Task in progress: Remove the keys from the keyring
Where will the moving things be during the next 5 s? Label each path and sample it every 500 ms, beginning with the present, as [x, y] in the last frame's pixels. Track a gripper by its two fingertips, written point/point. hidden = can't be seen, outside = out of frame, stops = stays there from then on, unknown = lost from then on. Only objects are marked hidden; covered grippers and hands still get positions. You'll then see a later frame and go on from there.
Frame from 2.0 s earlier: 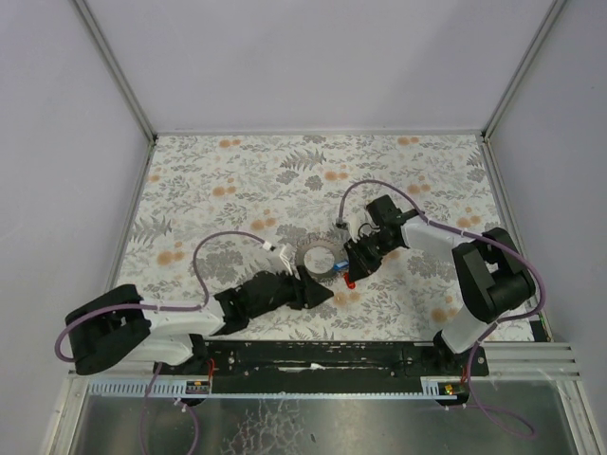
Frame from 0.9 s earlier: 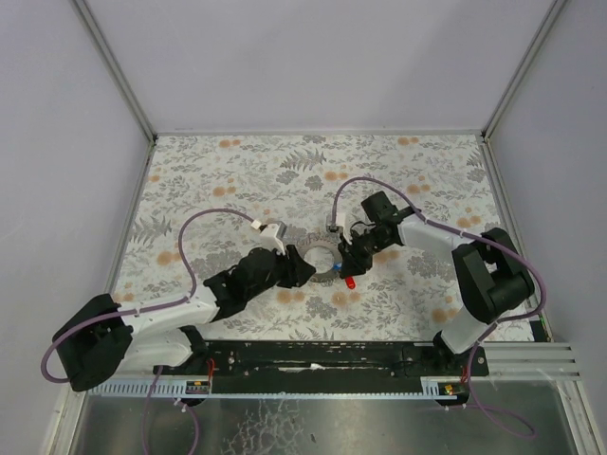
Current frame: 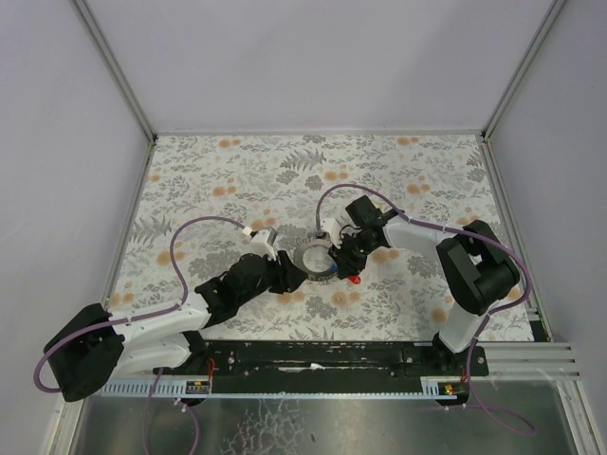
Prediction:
key with blue tag: [335, 268] [335, 272] [335, 275] [334, 274] [334, 273] [334, 274] [334, 274] [334, 274] [334, 272] [336, 267] [333, 255]
key with red tag: [353, 278] [350, 284] [347, 289] [347, 290] [346, 290] [346, 290] [346, 290] [345, 290] [342, 286] [338, 276] [332, 268]
key with red tag: hidden hidden [336, 295] [336, 295] [336, 295] [336, 295] [336, 295] [335, 295] [334, 290] [331, 276] [330, 267]
robot's left gripper: [297, 272]/[307, 273] [297, 274]/[307, 275] [298, 274]/[307, 280] [295, 279]/[307, 282] [317, 273]/[322, 270] [323, 276]/[327, 273] [322, 279]/[325, 277] [324, 279]/[326, 277] [326, 275]/[327, 275] [325, 262]/[325, 262] [321, 252]/[322, 252]
robot's right gripper: [340, 277]/[341, 274] [337, 274]/[337, 274] [328, 270]/[328, 270] [332, 274]/[332, 274] [336, 273]/[337, 272] [339, 270]/[340, 269] [340, 270]/[340, 269] [339, 270]/[340, 269] [338, 269]/[338, 268] [337, 263]/[337, 258] [340, 262]/[339, 255]

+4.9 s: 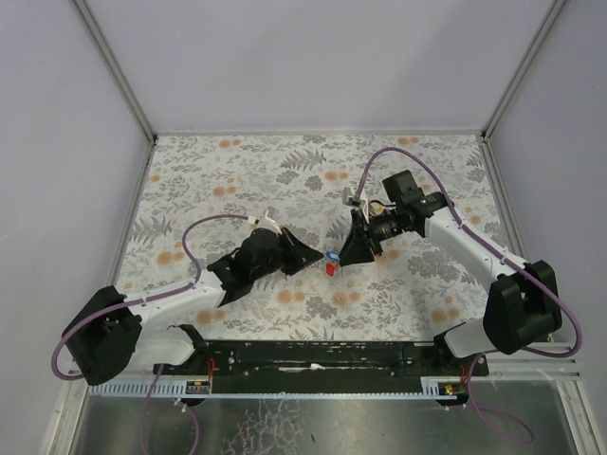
large metal keyring: [315, 254] [313, 255] [313, 256] [317, 257] [321, 253] [324, 246] [329, 246] [329, 242] [323, 238] [320, 234] [320, 232]
key with blue tag: [333, 256] [332, 246] [332, 240] [329, 244] [328, 248] [333, 245] [340, 234] [342, 223] [339, 216] [336, 209] [333, 205]
key with red tag: [331, 269] [334, 260] [331, 258] [325, 261] [318, 258] [321, 251] [332, 245] [339, 240] [341, 237] [336, 230] [335, 226]
key with red tag: [329, 268] [331, 260] [329, 257] [323, 260] [317, 257] [320, 251] [329, 245] [334, 239] [335, 235] [335, 229] [334, 225]
robot's left gripper: [322, 254]/[322, 253] [320, 244]/[320, 243] [321, 238]/[321, 238] [315, 239]/[316, 239] [316, 235]/[316, 235] [324, 230]/[324, 230] [327, 221]/[328, 221] [328, 217]/[329, 217] [327, 215]/[327, 215] stops
robot's right gripper: [340, 263]/[339, 257] [341, 261]/[339, 254] [345, 256]/[343, 249] [346, 258]/[344, 251] [345, 254]/[344, 246] [342, 241]/[343, 230] [344, 235]/[347, 222] [346, 228]/[347, 218] [344, 231]/[346, 220] [335, 243]/[337, 233] [334, 232]/[337, 220]

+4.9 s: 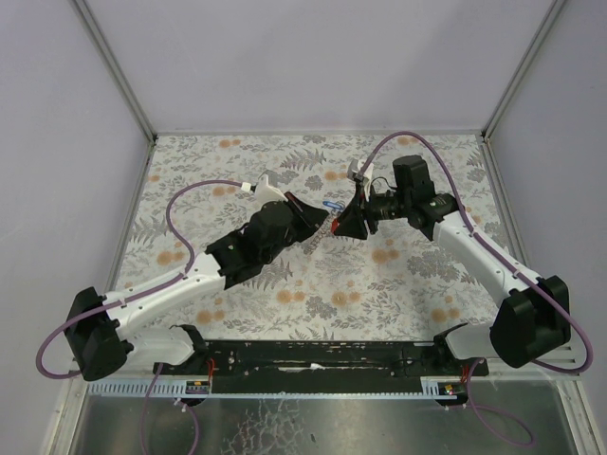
robot's right gripper: [334, 232]/[337, 221] [334, 228]/[336, 221] [333, 229]/[335, 220] [332, 224]/[333, 219] [337, 222]/[338, 216] [333, 218]/[335, 210] [338, 217]/[340, 209] [341, 213]/[346, 197] [340, 209]/[345, 197] [339, 213]/[341, 205] [336, 222]/[336, 211]

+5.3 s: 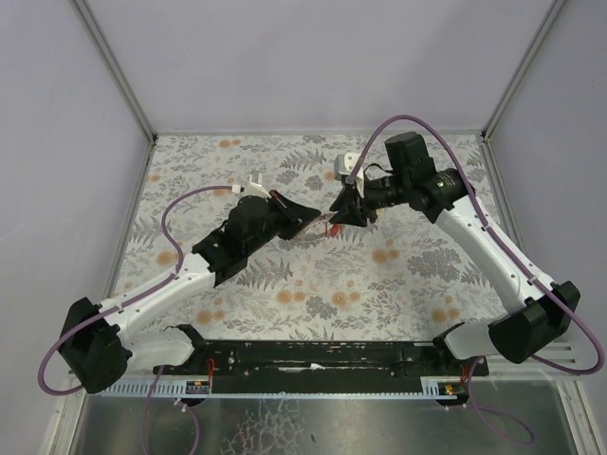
key with red tag: [335, 229] hidden hidden [339, 220] [337, 216] [338, 223] [329, 228] stops
key with red tag: [327, 227] [326, 225] [327, 225] [322, 218] [319, 215] [327, 223] [326, 226] [323, 222] stops
robot's right gripper: [330, 221]/[330, 210] [324, 246]/[324, 238] [328, 239]/[329, 230] [344, 258]/[342, 249] [337, 252]/[337, 243] [330, 239]/[331, 231] [328, 234]/[330, 226] [326, 231]/[328, 223] [324, 225]/[326, 217] [324, 224]/[326, 217] [325, 216]/[325, 214]

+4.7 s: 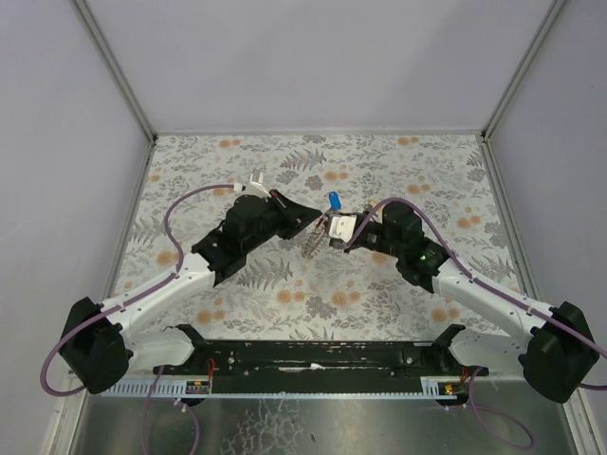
large metal keyring: [317, 234] [315, 235] [318, 239] [322, 257] [326, 267] [326, 277] [326, 279] [325, 282] [330, 281] [328, 284] [325, 287]
key with blue tag: [334, 201] [333, 202] [332, 207] [323, 231] [318, 245] [319, 252] [319, 250] [322, 252] [321, 253] [321, 255] [322, 258]
key with red tag: [328, 225] [327, 225] [327, 231] [328, 247] [331, 258] [330, 266] [329, 268] [329, 269] [331, 271] stops
key with red tag: [322, 223] [322, 224] [325, 231] [327, 248] [330, 258] [329, 266] [328, 268] [328, 269] [329, 271] stops
robot's left gripper: [319, 211]/[320, 211] [320, 211]/[320, 211] [316, 219]/[317, 218] [307, 230]/[315, 228] [315, 259]/[316, 262] [320, 264]/[322, 274] [321, 259]/[323, 270] [319, 257]/[322, 268] [321, 262]/[323, 271] stops
robot's right gripper: [324, 222]/[326, 215] [325, 215]/[325, 215] [326, 223]/[326, 223] [326, 237]/[326, 237] [324, 248]/[324, 248] [324, 256]/[324, 256] [324, 258]/[324, 258] [325, 258]/[325, 258] [326, 260]/[326, 260] [326, 265]/[326, 265] [326, 266]/[326, 266]

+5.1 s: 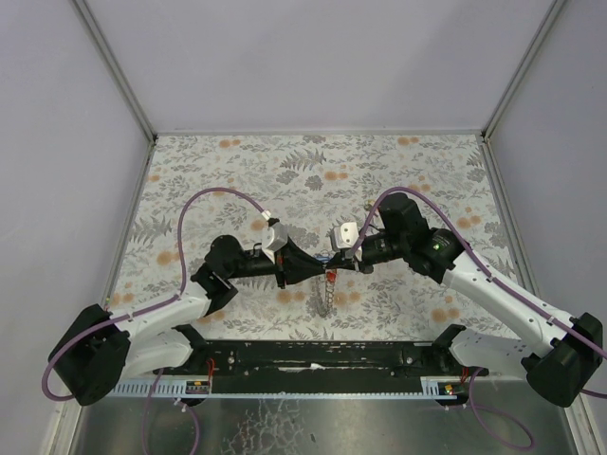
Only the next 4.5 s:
large metal keyring: [324, 288] [325, 289] [323, 293] [319, 298] [319, 299] [321, 300] [325, 300] [322, 294] [313, 299] [317, 298]
key with blue tag: [322, 259] [319, 257] [318, 262] [318, 268] stops
key with red tag: [331, 276] [329, 270] [326, 275] [322, 284] [322, 287] [323, 289] [326, 284] [326, 284] [330, 283] [333, 280]
robot's left gripper: [326, 265]/[326, 269] [325, 265]/[326, 266] [320, 269]/[320, 270] stops
robot's right gripper: [326, 266]/[326, 266] [326, 267]/[325, 265] [330, 264]/[329, 254] [340, 287]/[340, 283] [333, 297]/[332, 290] [326, 297]/[325, 283] [321, 289]/[321, 282] [326, 285]/[326, 285] [329, 285]/[329, 285] [331, 281]/[331, 281]

